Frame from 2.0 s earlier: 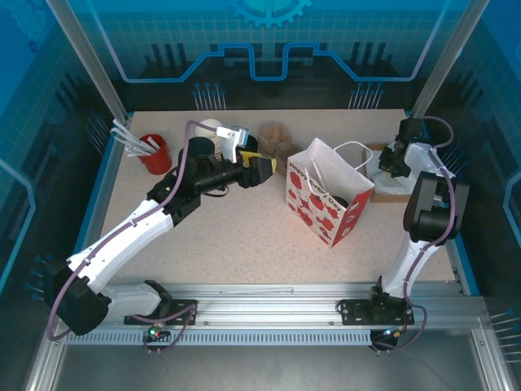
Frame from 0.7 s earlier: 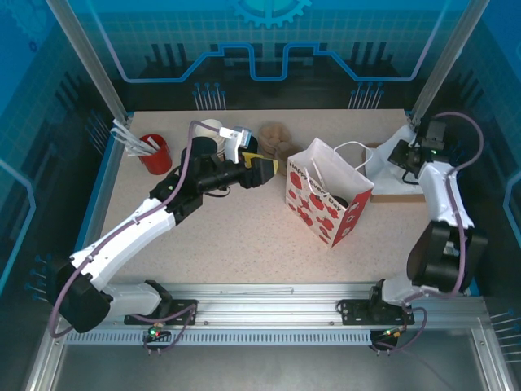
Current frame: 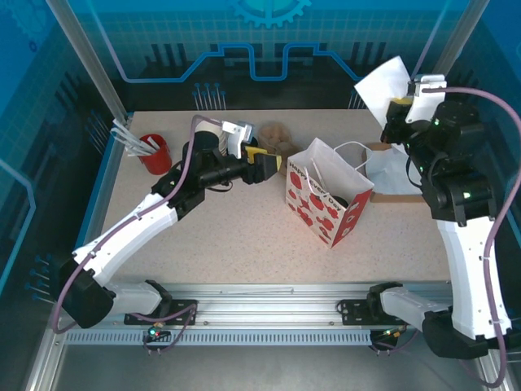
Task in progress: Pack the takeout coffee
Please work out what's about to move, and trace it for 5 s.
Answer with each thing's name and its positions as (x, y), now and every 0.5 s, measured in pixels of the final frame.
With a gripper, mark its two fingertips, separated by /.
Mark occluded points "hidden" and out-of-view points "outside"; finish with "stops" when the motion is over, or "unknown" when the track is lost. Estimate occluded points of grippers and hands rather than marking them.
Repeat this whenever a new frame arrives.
white paper napkin: (389, 99) (344, 103) (312, 120) (296, 121) (280, 119) (274, 139) (267, 141) (295, 127) (316, 124) (327, 152) (341, 155)
robot's left gripper: (266, 153)/(280, 158) (268, 108)/(285, 129) (285, 84)/(297, 112) (294, 87)/(295, 89) (279, 81)/(279, 81) (273, 99)/(274, 100) (274, 102)/(274, 103) (261, 76)/(272, 93) (236, 84)/(254, 96) (234, 103)/(251, 114) (233, 109)/(250, 119)
robot's right gripper: (396, 102)/(397, 102) (353, 104)/(354, 103) (328, 115)/(329, 114) (312, 138)/(324, 124) (321, 137)/(342, 113) (312, 126)/(325, 100) (292, 126)/(293, 118) (322, 126)/(323, 126) (350, 116)/(351, 116) (350, 140)/(351, 140) (359, 151)/(360, 151)

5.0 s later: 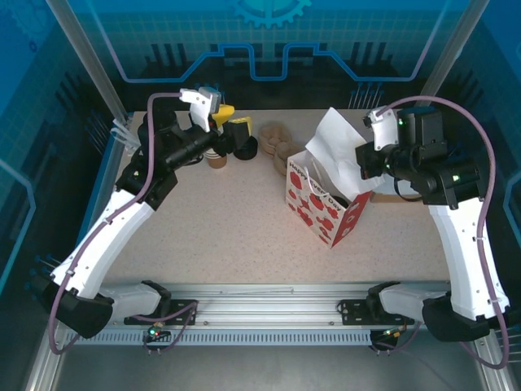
white paper napkin: (341, 155) (336, 165) (334, 174) (331, 178) (331, 178) (331, 178) (326, 175) (319, 173) stops
red and white floral paper bag: (328, 194) (328, 194) (328, 194) (328, 194) (328, 194) (327, 194) (322, 191) (314, 191) stops
robot's left gripper: (233, 109)/(250, 119) (236, 118)/(252, 127) (241, 136)/(256, 143) (241, 143)/(256, 150) (240, 154)/(255, 158) (238, 161)/(253, 163) (239, 161)/(253, 163) (239, 162)/(254, 164) (202, 165)/(228, 165) (160, 180)/(188, 173) (167, 182)/(194, 179)
robot's right gripper: (359, 151)/(360, 151) (345, 158)/(346, 158) (334, 169)/(344, 165) (338, 171)/(343, 169) (343, 166)/(358, 162) (348, 176)/(364, 176) (342, 170)/(351, 170) (327, 165)/(338, 166) (372, 156)/(403, 159) (363, 191)/(392, 195) (351, 179)/(379, 181)

